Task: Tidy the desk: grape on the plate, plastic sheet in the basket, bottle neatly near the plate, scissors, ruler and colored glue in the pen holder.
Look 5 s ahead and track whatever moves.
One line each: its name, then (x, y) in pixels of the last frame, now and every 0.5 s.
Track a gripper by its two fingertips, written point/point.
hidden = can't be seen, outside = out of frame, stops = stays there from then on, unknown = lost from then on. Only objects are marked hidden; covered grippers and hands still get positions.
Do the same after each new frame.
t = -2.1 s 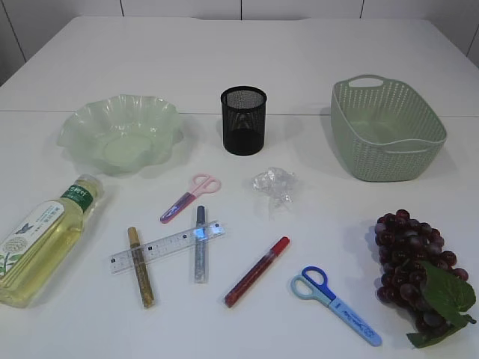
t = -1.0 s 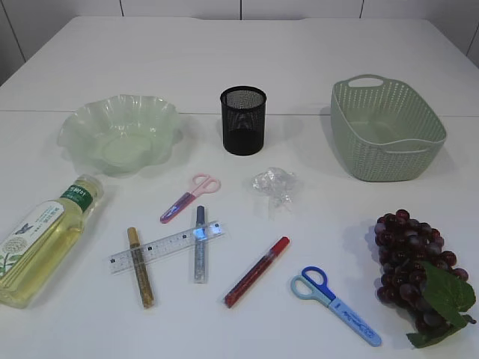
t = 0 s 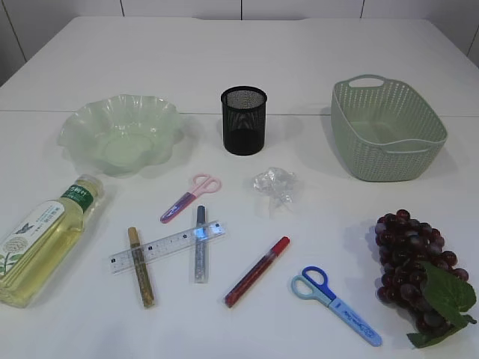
robot's right gripper: outside outside outside outside outside (414, 220)/(466, 226) (377, 241)/(425, 238) (373, 257)/(417, 251) (372, 264)/(414, 256) (369, 272)/(410, 264) (366, 276)/(408, 269)

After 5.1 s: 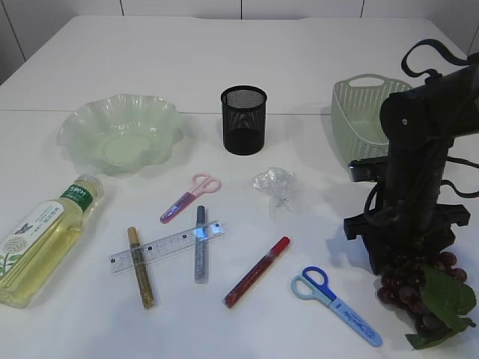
dark red grape bunch with leaves: (421, 277) (415, 278) (416, 249) (421, 197) (410, 164) (364, 156) (315, 144) (282, 121) (268, 85) (268, 51) (269, 53)
robot's left gripper: outside outside outside outside outside outside outside (61, 120)/(85, 134) (127, 91)/(150, 112) (183, 72)/(210, 103) (210, 32)/(240, 56)
robot's right gripper: (366, 276)/(407, 269) (378, 272)/(393, 269) (384, 235)/(399, 233) (408, 187)/(424, 185) (400, 127)/(417, 128) (306, 129)/(320, 130) (232, 81)/(248, 95) (207, 51)/(225, 72) outside/(200, 16) outside outside

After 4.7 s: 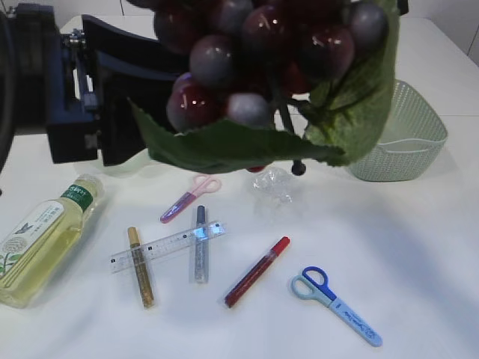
dark red grape bunch with leaves: (269, 51) (269, 54) (271, 54) (274, 56) (277, 62) (275, 98) (271, 125) (255, 120) (229, 104) (151, 82) (86, 69)
robot's left gripper: (191, 60)/(220, 89) (235, 39)/(265, 64) (271, 65)/(298, 87) (277, 70)/(288, 78) (276, 70)/(284, 77) (269, 72)/(278, 74) (259, 61)/(268, 62) (236, 69)/(246, 71) (208, 61)/(218, 62) (115, 41)/(127, 41) (35, 44)/(47, 42)
robot's right gripper: outside outside outside outside outside outside outside/(244, 44) outside/(251, 50) (239, 39)/(282, 71) (274, 65)/(314, 82) (297, 76)/(336, 84)

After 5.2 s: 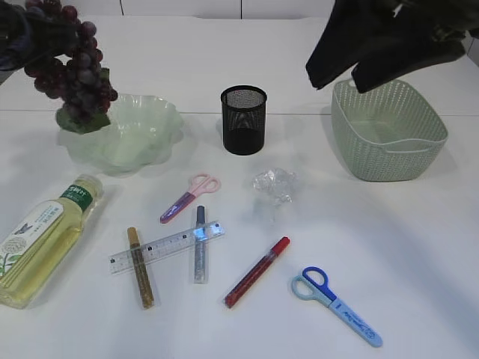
dark red grape bunch with leaves: (74, 67) (93, 81) (112, 96) (117, 107) (121, 119) (126, 130) stops
robot's left gripper: (48, 41)/(59, 39) (79, 41)/(90, 40) (85, 72)/(95, 71) (101, 105)/(110, 104) (105, 114)/(121, 113) (99, 103)/(124, 103) (124, 91)/(147, 96) (157, 76)/(176, 84) (106, 135)/(127, 137) (9, 134)/(42, 139) outside
robot's right gripper: (304, 79)/(344, 84) (316, 82)/(355, 84) (319, 82)/(358, 83) (320, 82)/(359, 83) (322, 83)/(361, 83) (326, 83)/(365, 82) (329, 83)/(367, 82) (329, 83)/(368, 82) (340, 84)/(379, 80) (363, 79)/(406, 76) (365, 111)/(408, 108)

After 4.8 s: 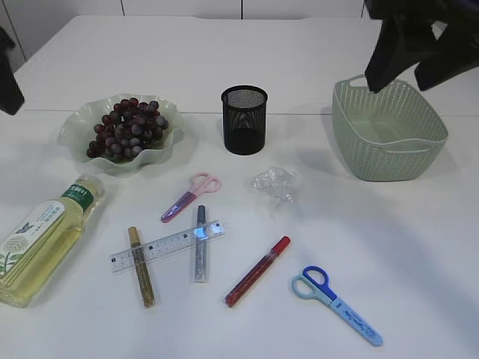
robot's left gripper: outside/(15, 105) outside outside stops
robot's right gripper: (362, 83)/(406, 82) (375, 144)/(417, 139) (334, 189)/(372, 182) (270, 186)/(303, 177) (255, 176)/(284, 167) (267, 170)/(295, 158) (258, 162)/(286, 150) (255, 174)/(285, 167) (252, 194)/(282, 187) (251, 201)/(279, 195) (267, 195)/(271, 194)

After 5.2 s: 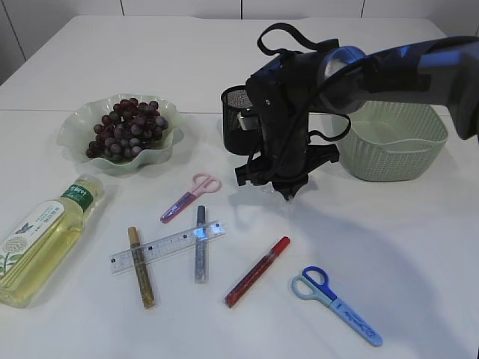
crumpled clear plastic sheet: (275, 188) (274, 156) (272, 125) (339, 81) (423, 63) (407, 83) (393, 106) (379, 134) stops
robot's left gripper: outside outside outside outside outside outside outside outside outside outside outside/(30, 196)
robot's right gripper: (274, 199)/(275, 199) (265, 206)/(266, 205) (253, 153)/(254, 152) (352, 74)/(353, 74) (426, 69)/(428, 69) (403, 89)/(404, 89) (394, 99)/(396, 99) (380, 100)/(411, 100) (378, 85)/(410, 86) (418, 16)/(455, 22) outside

